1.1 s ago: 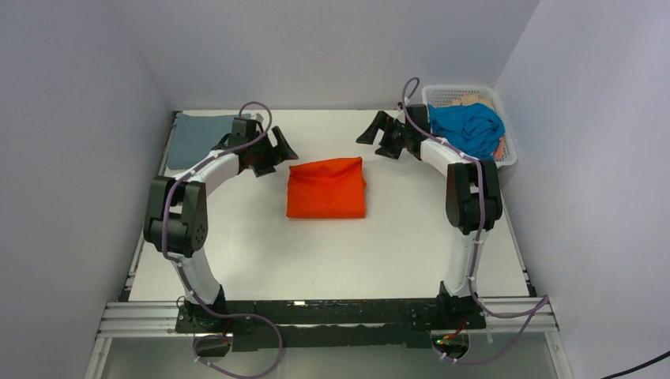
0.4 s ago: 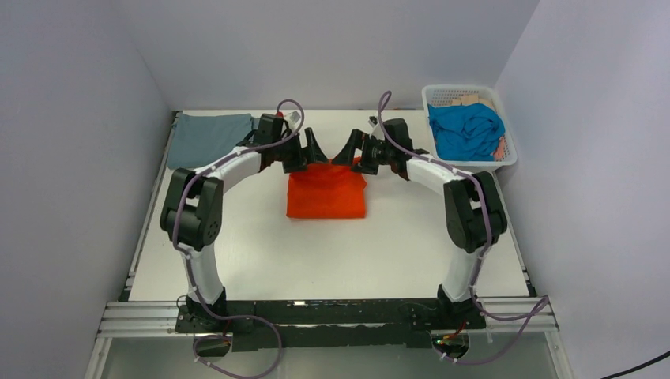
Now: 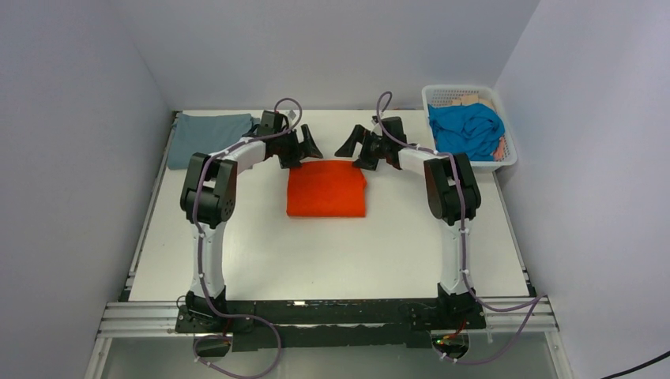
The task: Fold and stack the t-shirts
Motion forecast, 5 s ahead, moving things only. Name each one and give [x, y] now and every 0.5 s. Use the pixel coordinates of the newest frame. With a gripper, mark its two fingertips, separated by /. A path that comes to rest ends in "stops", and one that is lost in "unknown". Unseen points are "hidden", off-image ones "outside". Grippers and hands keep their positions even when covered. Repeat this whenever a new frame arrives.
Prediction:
folded orange t-shirt: [327, 189] [327, 189] [327, 190] [328, 191] [330, 192] [331, 192] [338, 193] [302, 172] [259, 143] [239, 130] [230, 130]
robot's left gripper: [303, 164]/[323, 156] [295, 157]/[316, 149] [307, 188]/[325, 181] [299, 199]/[318, 192] [280, 181]/[304, 177] [301, 189]/[316, 187] [313, 185]/[313, 185] [277, 153]/[277, 153] [236, 122]/[236, 122] [221, 108]/[221, 108] [204, 109]/[204, 109]
robot's right gripper: [335, 154]/[351, 164] [339, 146]/[357, 154] [331, 172]/[344, 181] [340, 182]/[354, 191] [388, 164]/[411, 174] [399, 178]/[425, 189] [404, 182]/[429, 193] [407, 181]/[433, 192] [409, 185]/[435, 196] stops

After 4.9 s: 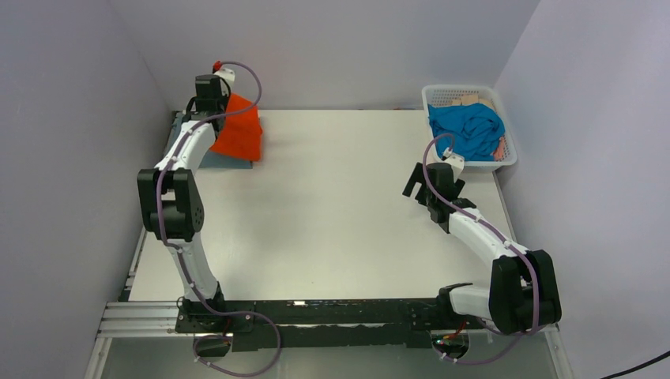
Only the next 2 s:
folded orange t-shirt: [232, 129] [217, 134] stops
robot's left gripper: [208, 111]/[208, 111] [175, 120]/[203, 124] [178, 122]/[208, 115] [232, 189]/[260, 183] [224, 196]/[252, 188]

